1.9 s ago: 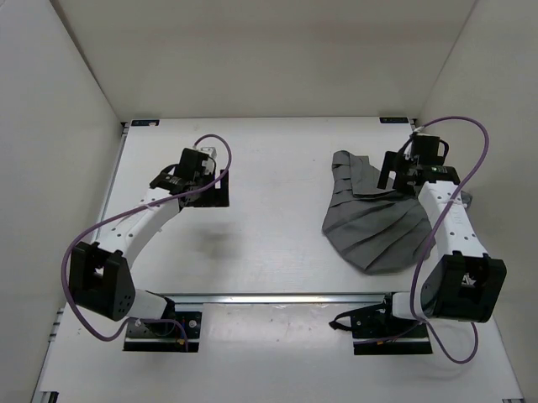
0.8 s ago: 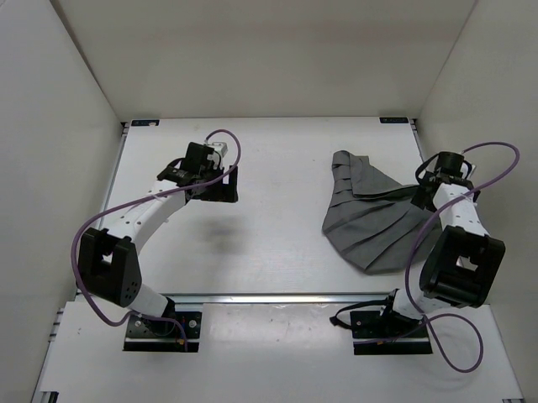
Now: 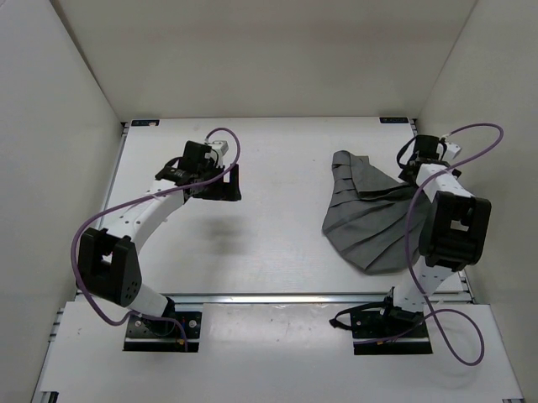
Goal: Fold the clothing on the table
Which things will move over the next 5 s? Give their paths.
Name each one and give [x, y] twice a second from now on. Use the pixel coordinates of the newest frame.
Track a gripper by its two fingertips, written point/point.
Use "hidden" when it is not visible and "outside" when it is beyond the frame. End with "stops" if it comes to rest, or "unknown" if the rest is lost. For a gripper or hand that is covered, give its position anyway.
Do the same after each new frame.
grey pleated skirt: [380, 218] [375, 217] [359, 213] [347, 214] [345, 221] [345, 221] [345, 220] [345, 220] [329, 229] [322, 233] [320, 233]
robot's left gripper: [216, 194]/[242, 196] [217, 196]/[242, 198] [235, 189]/[258, 191] [281, 206]/[300, 205] [309, 212]/[328, 214] [321, 206]/[343, 209] [317, 209]/[331, 213] [305, 211]/[305, 211] [280, 235]/[280, 235] [279, 232]/[279, 232] [274, 232]/[275, 232]
robot's right gripper: [413, 181]/[437, 194] [418, 185]/[418, 185] [369, 154]/[369, 154] [344, 201]/[344, 201] [369, 195]/[392, 204] [365, 193]/[389, 200] [365, 192]/[388, 199] [370, 190]/[393, 198] [369, 191]/[390, 199] [305, 183]/[325, 177] [304, 193]/[320, 184]

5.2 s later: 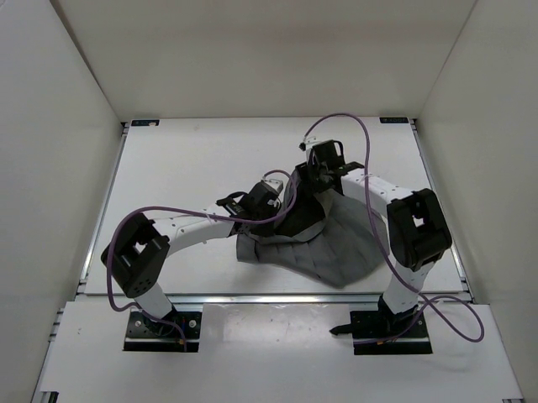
grey pleated skirt: [319, 233] [308, 217] [295, 206] [288, 163] [273, 84] [282, 102] [290, 120] [288, 139] [280, 195] [281, 220] [288, 145]
robot's left gripper: [275, 232]/[275, 232] [267, 227]/[267, 227] [235, 187]/[235, 187] [237, 94]/[237, 94] [228, 169]/[228, 169] [221, 230]/[222, 230] [235, 172]/[235, 172] [216, 78]/[216, 78] [229, 213]/[229, 213] [226, 225]/[226, 225] [232, 96]/[232, 96]
robot's right gripper: [306, 189]/[318, 183] [331, 167]/[331, 167] [336, 163]/[336, 163] [347, 87]/[347, 87] [348, 162]/[348, 162] [334, 229]/[334, 229] [341, 172]/[341, 172] [357, 91]/[357, 91] [348, 214]/[348, 214] [337, 228]/[337, 228] [356, 98]/[356, 98]

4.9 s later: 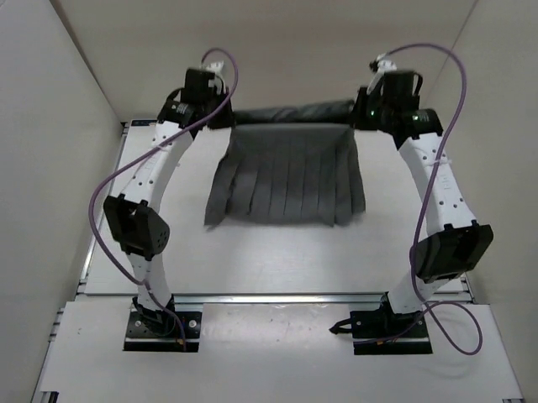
grey pleated skirt: [288, 166] [289, 153] [288, 230] [288, 234] [290, 229] [292, 223] [293, 217] [295, 217] [297, 222] stops
robot's left gripper: [234, 120]/[234, 120] [234, 158]/[234, 158] [234, 231]/[234, 231] [235, 219]/[236, 219] [207, 192]/[232, 187] [242, 215]/[242, 215] [242, 208]/[242, 208] [245, 204]/[245, 204] [247, 221]/[247, 221] [244, 227]/[244, 227] [243, 232]/[243, 232]
robot's right gripper: [349, 121]/[349, 121] [361, 161]/[361, 161] [348, 231]/[348, 231] [341, 218]/[341, 218] [345, 196]/[367, 200] [336, 211]/[336, 211] [335, 211]/[335, 211] [343, 178]/[343, 178] [344, 197]/[366, 200] [352, 220]/[376, 225] [358, 226]/[371, 228]

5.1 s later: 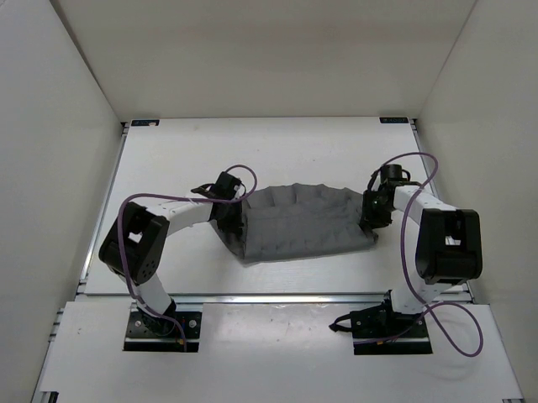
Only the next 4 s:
grey pleated skirt: [297, 222] [298, 213] [294, 199] [288, 207] stops
robot's left gripper: [243, 232]/[243, 232] [258, 225]/[258, 225] [278, 216]/[278, 216] [278, 216]/[278, 216] [251, 212]/[265, 209] [253, 188]/[254, 188] [280, 207]/[280, 207] [253, 206]/[257, 206] [222, 193]/[250, 195]
robot's right gripper: [361, 225]/[366, 226] [353, 199]/[354, 199] [305, 182]/[306, 181] [284, 209]/[285, 209] [270, 198]/[290, 197] [318, 188]/[318, 188] [307, 202]/[307, 202] [307, 192]/[310, 192] [314, 172]/[337, 173]

